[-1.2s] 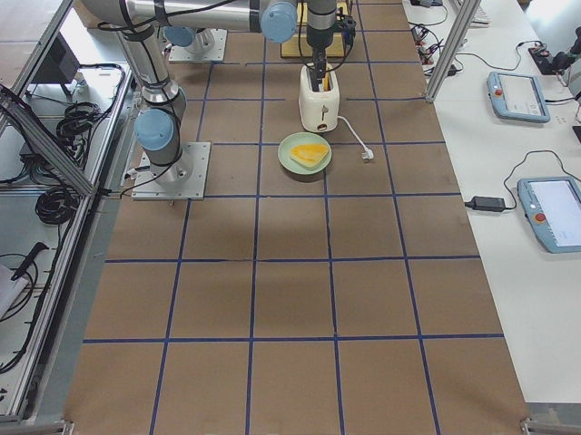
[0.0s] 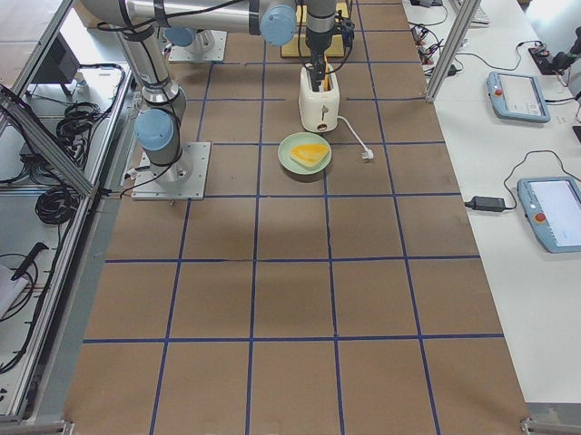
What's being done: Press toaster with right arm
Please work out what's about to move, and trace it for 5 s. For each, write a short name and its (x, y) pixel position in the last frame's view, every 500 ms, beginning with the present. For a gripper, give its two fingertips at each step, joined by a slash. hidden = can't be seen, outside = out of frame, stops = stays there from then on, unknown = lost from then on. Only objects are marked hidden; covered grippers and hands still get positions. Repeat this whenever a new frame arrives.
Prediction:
black robot gripper: (318, 82)/(318, 81) (326, 87)/(327, 86) (334, 92)/(336, 91) (331, 101)/(333, 101) (328, 109)/(330, 109) (328, 110)/(330, 110) (328, 112)/(330, 112) (328, 114)/(330, 114) (326, 116)/(329, 116) stops

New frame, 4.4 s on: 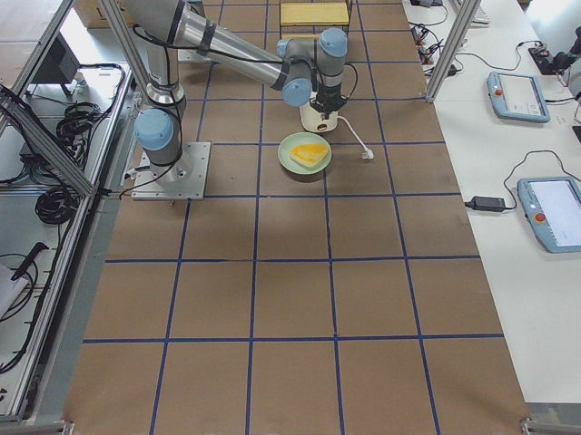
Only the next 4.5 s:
black robot gripper: (325, 118)/(328, 118) (325, 120)/(327, 120) (324, 121)/(327, 121) (325, 121)/(328, 121) (321, 110)/(323, 110) (317, 101)/(319, 101) (313, 94)/(315, 93) (309, 87)/(311, 86) (310, 81)/(311, 79) (320, 75)/(320, 73)

